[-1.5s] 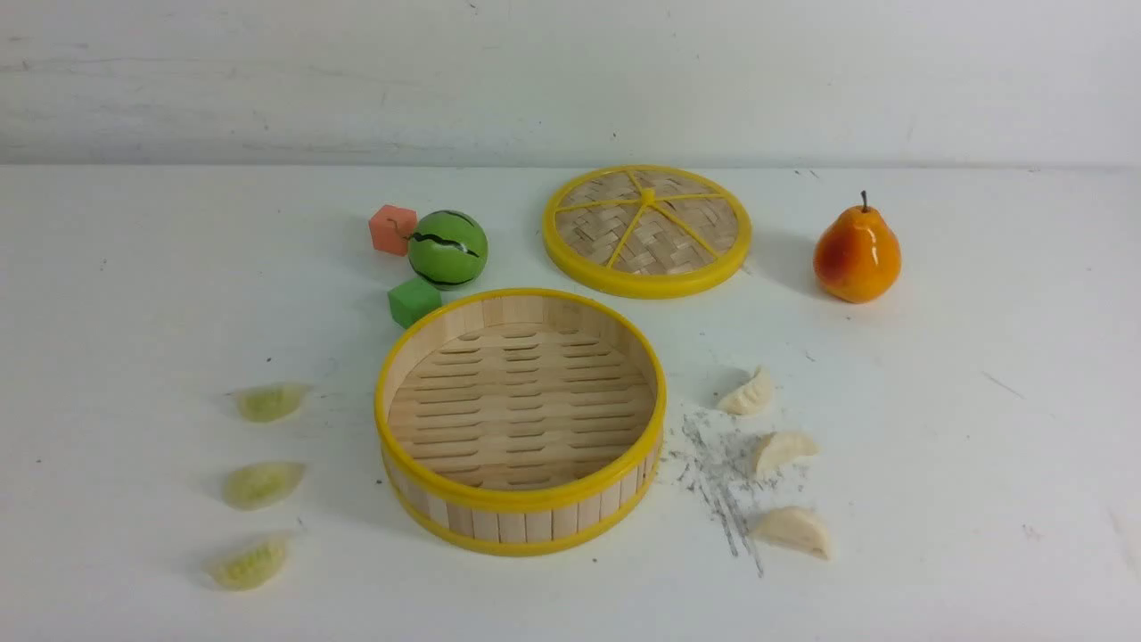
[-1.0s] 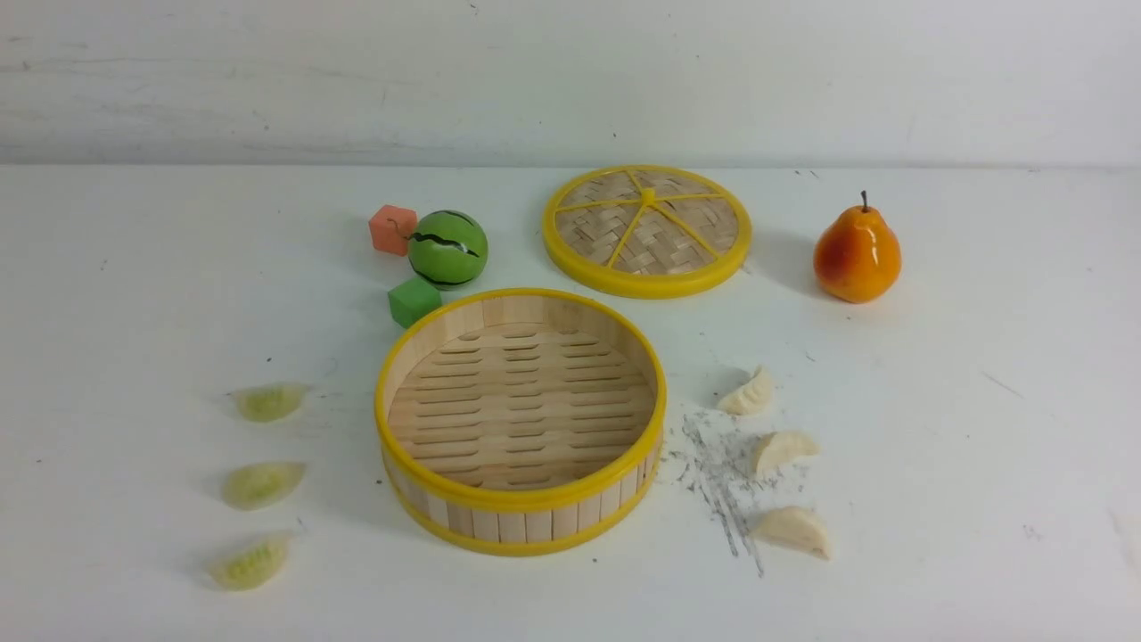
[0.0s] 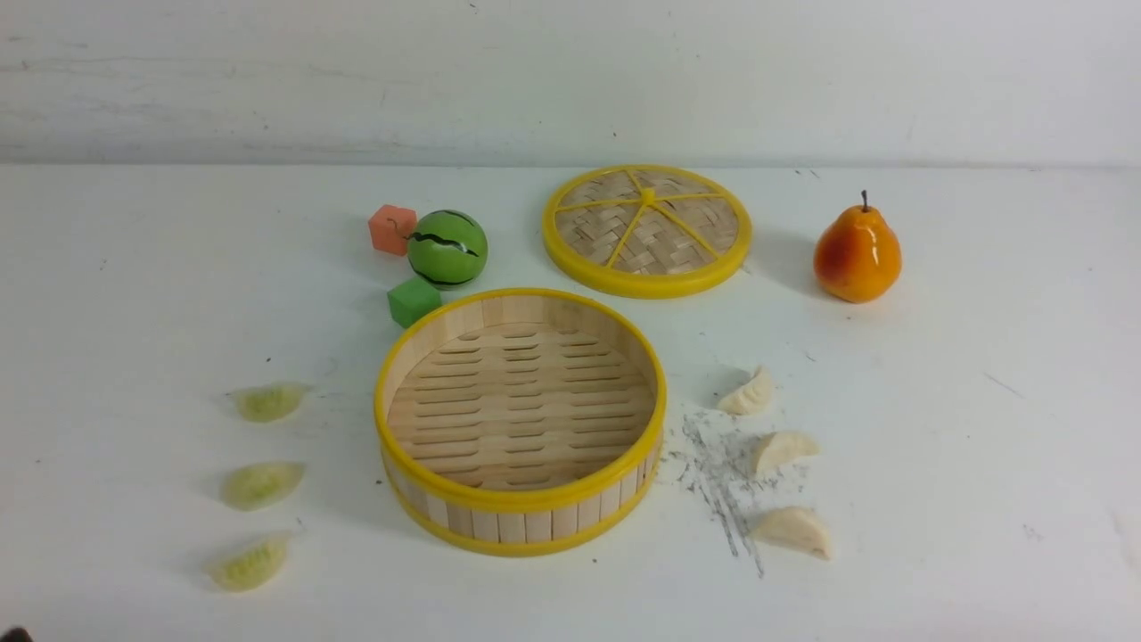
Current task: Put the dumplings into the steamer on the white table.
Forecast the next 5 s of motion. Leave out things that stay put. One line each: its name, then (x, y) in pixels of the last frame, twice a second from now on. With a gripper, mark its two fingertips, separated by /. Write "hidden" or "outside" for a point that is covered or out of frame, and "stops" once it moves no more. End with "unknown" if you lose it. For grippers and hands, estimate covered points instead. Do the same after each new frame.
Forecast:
green dumpling: (251, 564) (251, 564) (251, 564) (251, 564) (251, 564) (249, 566) (291, 518) (405, 405) (474, 356) (474, 376) (474, 380)
robot's left gripper: outside outside outside (64, 377)/(64, 377) (210, 540)/(238, 547) (244, 526)/(276, 559) (274, 560)/(301, 565) (426, 278)/(452, 270) (474, 361)/(499, 358) (450, 333)/(504, 328) (247, 399)/(298, 413)
robot's right gripper: outside outside outside outside outside outside outside outside (893, 640)/(896, 639) outside outside

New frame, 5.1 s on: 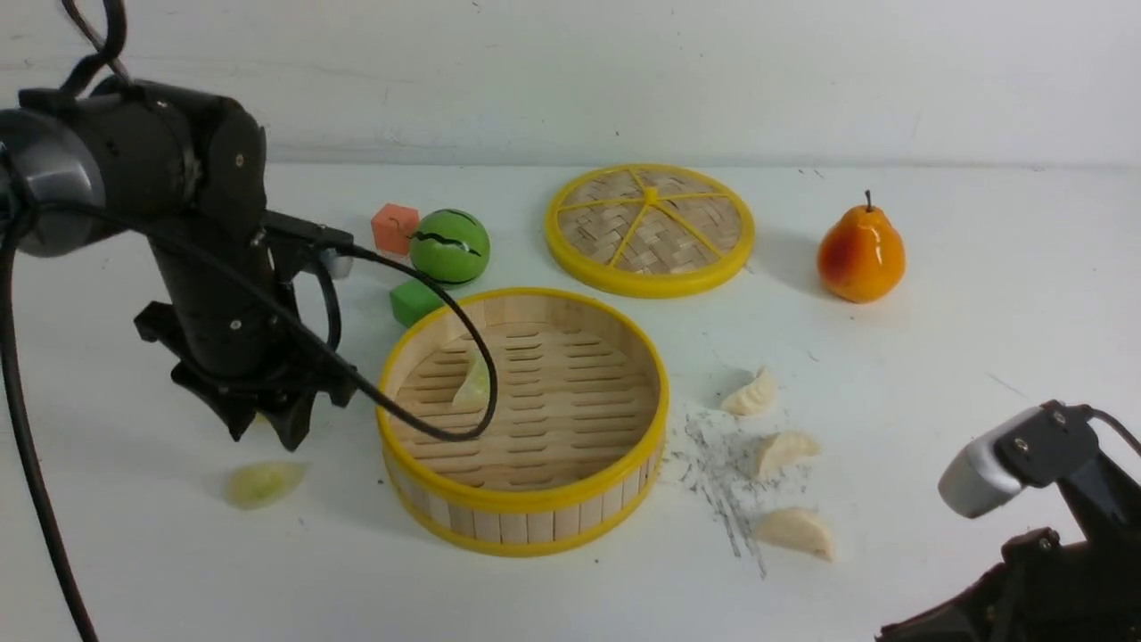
green dumpling: (262, 483) (260, 489) (259, 494) (257, 499) (259, 504) (346, 459) (490, 381) (529, 377) stops
robot's left gripper: (252, 416)/(299, 432) (271, 463)/(302, 486) (259, 473)/(282, 474) (231, 434)/(291, 436) (251, 498)/(288, 502) (404, 291)/(437, 281) (522, 352)/(551, 343) (524, 377)/(562, 363) (418, 240)/(464, 242) (273, 369)/(308, 387) (273, 386)/(301, 407)

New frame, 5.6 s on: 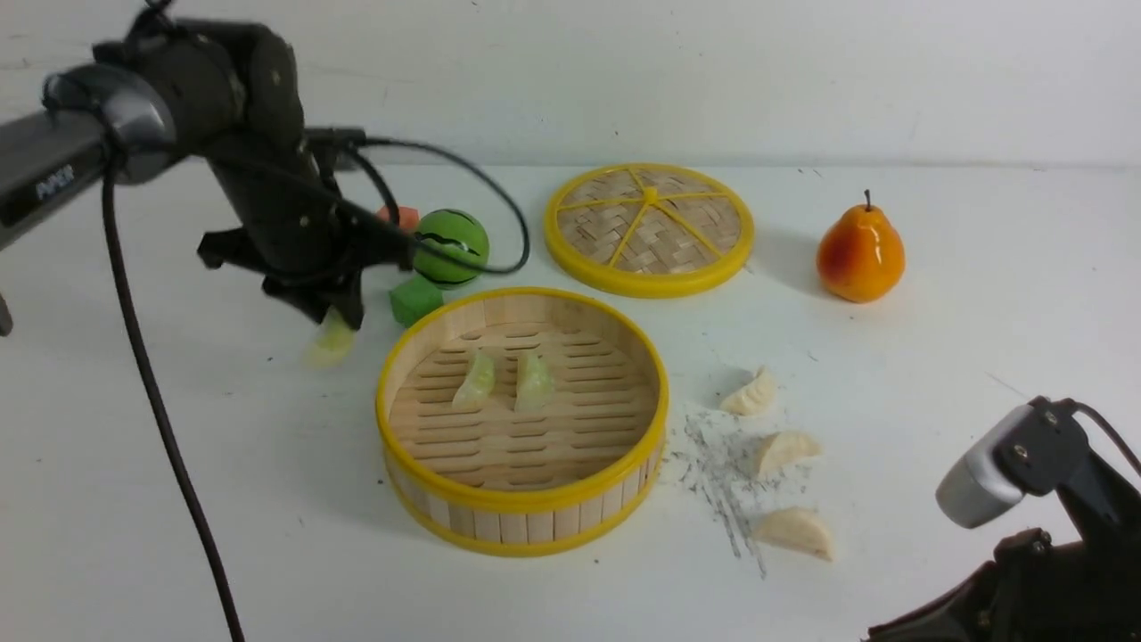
green dumpling: (332, 337) (562, 346) (593, 373) (590, 378) (590, 378) (590, 378) (590, 378) (590, 378) (590, 378) hidden (590, 378)
white dumpling: (793, 531) (793, 531) (793, 531) (793, 531) (793, 531) (795, 533) (759, 497) (690, 428) (580, 606) (558, 600) (551, 586)
robot's left gripper: (333, 328)/(352, 329) (621, 317)/(639, 312) (603, 357)/(621, 350) (578, 248)/(629, 237) (294, 25)/(294, 25) (16, 450)/(16, 450) (28, 535)/(28, 535) outside outside stops
robot's right gripper: outside outside outside outside (891, 561)/(933, 548) (787, 513)/(822, 474) (773, 527)/(785, 509) (679, 385)/(690, 378) (487, 440)/(490, 439) (593, 537)/(627, 515) (505, 621)/(550, 595)

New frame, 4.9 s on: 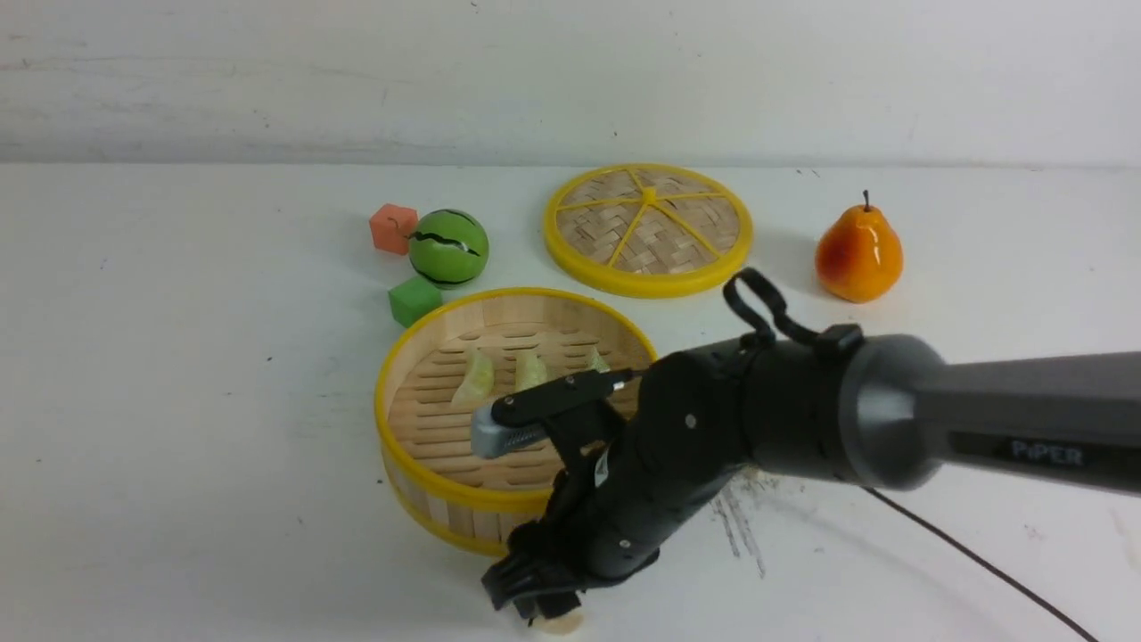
white dumpling: (554, 605) (542, 534) (520, 480) (492, 446) (480, 443) stops
white dumpling: hidden (749, 394) (749, 394) (749, 394) (749, 394) (749, 394) (742, 397) (681, 402) (579, 406) (520, 420) (528, 437)
robot's right gripper: (517, 598)/(567, 572) (521, 622)/(551, 601) (474, 423)/(504, 401) (470, 450)/(502, 431) (441, 352)/(484, 333) (773, 330)/(808, 332) (716, 381)/(764, 388) (720, 402)/(744, 400) (620, 330)/(645, 321) (518, 432)/(541, 421) (521, 379)/(573, 353)

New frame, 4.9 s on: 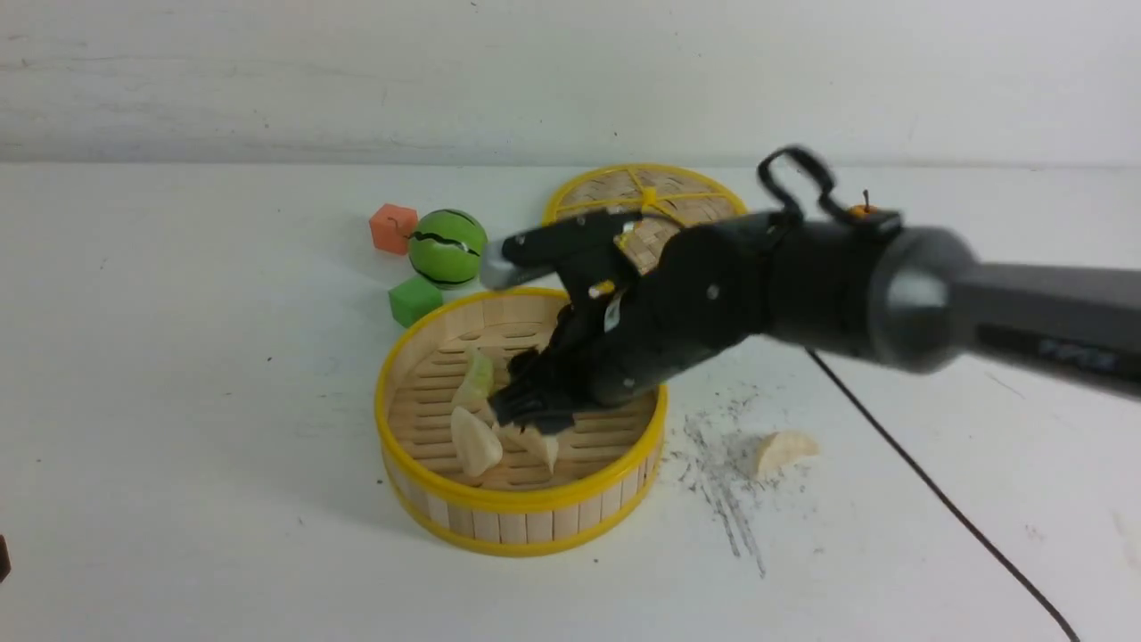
white dumpling: (783, 453) (782, 453) (772, 457) (723, 453) (636, 425) (549, 398) (560, 421) stops
robot's right gripper: (509, 414)/(560, 391) (826, 400)/(863, 364) (782, 477)/(789, 440) (755, 460)/(765, 442) (591, 359)/(610, 348) (566, 425)/(585, 414) (567, 419)/(603, 395) (802, 104)/(813, 95) (1108, 160)/(1109, 160) (926, 320)/(927, 318) (887, 398)/(889, 395)

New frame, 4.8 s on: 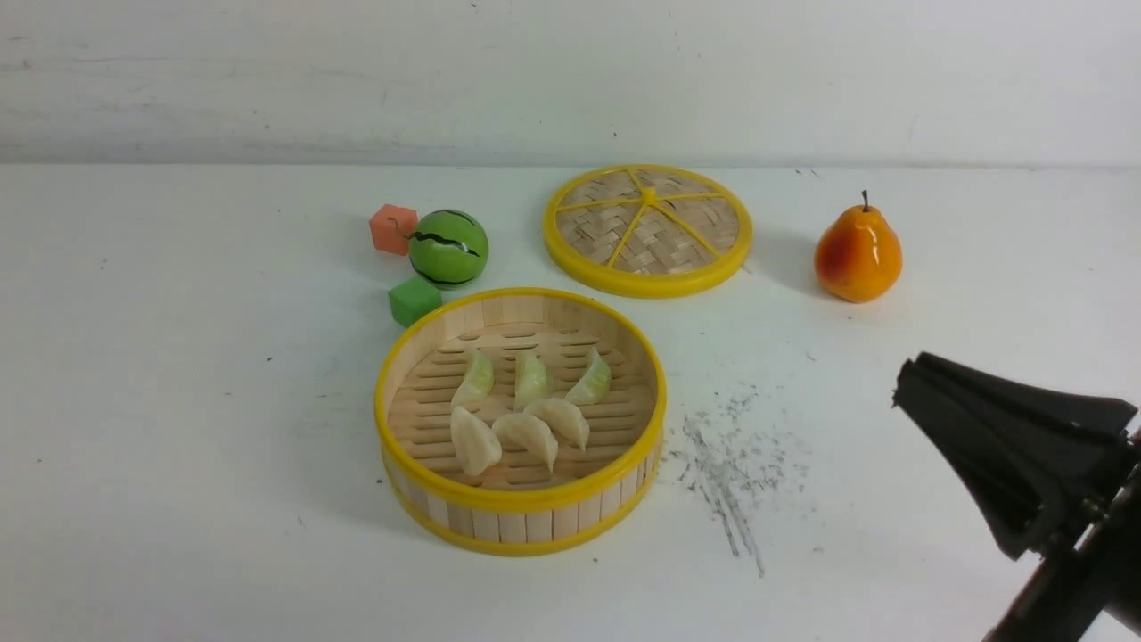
robot's right gripper: (902, 374)/(905, 372) (866, 428)/(870, 423) outside outside outside outside stops

